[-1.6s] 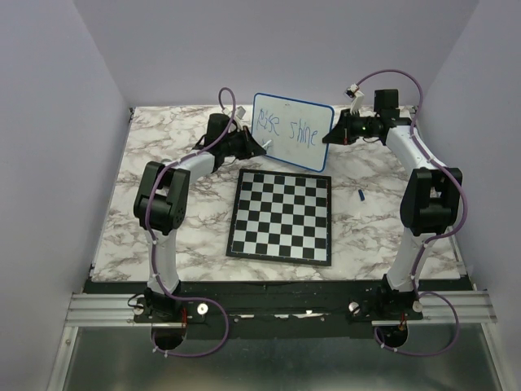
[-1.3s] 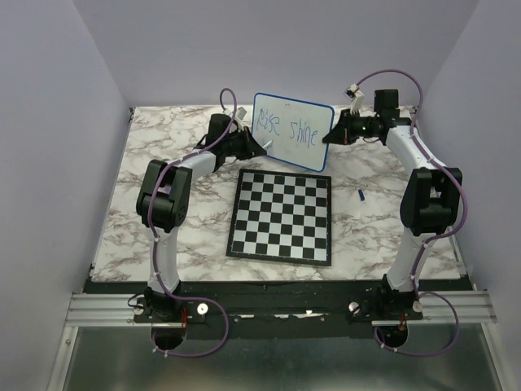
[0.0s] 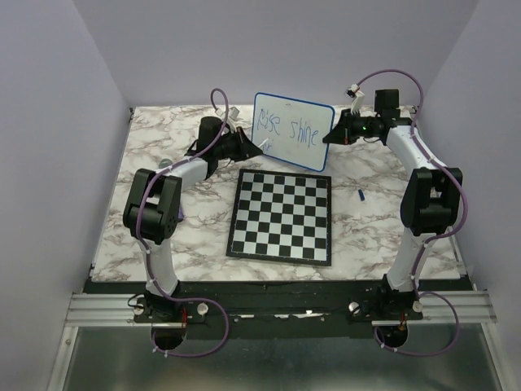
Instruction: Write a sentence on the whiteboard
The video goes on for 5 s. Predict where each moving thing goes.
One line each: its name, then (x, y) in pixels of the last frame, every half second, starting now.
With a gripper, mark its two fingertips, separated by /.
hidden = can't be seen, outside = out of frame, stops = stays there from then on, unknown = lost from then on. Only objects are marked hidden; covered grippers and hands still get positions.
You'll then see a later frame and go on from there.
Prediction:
white marker pen: (258, 147) (257, 154) (259, 154) (261, 152) (263, 151) (265, 152) (265, 155) (263, 160) (264, 159) (268, 154) (271, 149)
robot's left gripper: (261, 151)/(261, 151) (260, 157)/(260, 157) (264, 155)/(264, 155) (265, 155)/(265, 155) (266, 154)/(266, 154) (268, 155)/(268, 155) (267, 158)/(267, 158) (265, 163)/(265, 163) (268, 161)/(268, 161) (271, 158)/(271, 158) (274, 152)/(274, 152)

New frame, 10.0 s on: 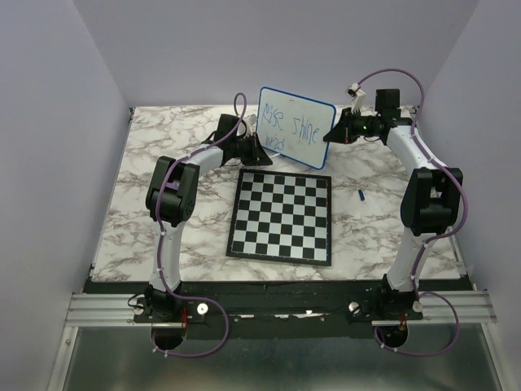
white marker pen: (269, 159) (267, 156) (271, 150) (271, 147) (272, 148) (272, 150) (270, 156) (266, 157) (263, 152) (263, 147) (262, 154)
robot's left gripper: (271, 162)/(271, 162) (270, 160)/(270, 160) (274, 152)/(274, 152) (275, 149)/(275, 149) (274, 152)/(274, 152) (274, 153)/(274, 153) (272, 160)/(272, 160) (270, 161)/(270, 161) (267, 158)/(267, 158) (266, 150)/(266, 150) (266, 158)/(266, 158)

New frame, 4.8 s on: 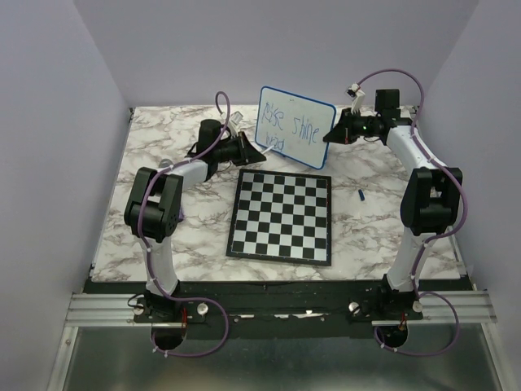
white marker pen: (261, 154) (263, 155) (269, 149) (275, 144) (276, 144) (275, 145) (275, 145) (276, 146) (275, 147) (275, 149) (274, 154)
robot's left gripper: (265, 157)/(265, 157) (267, 159)/(267, 159) (276, 154)/(276, 154) (279, 147)/(279, 147) (279, 147)/(279, 147) (278, 150)/(278, 150) (278, 149)/(278, 149) (279, 149)/(279, 149) (278, 151)/(278, 151) (278, 152)/(278, 152) (276, 160)/(276, 160)

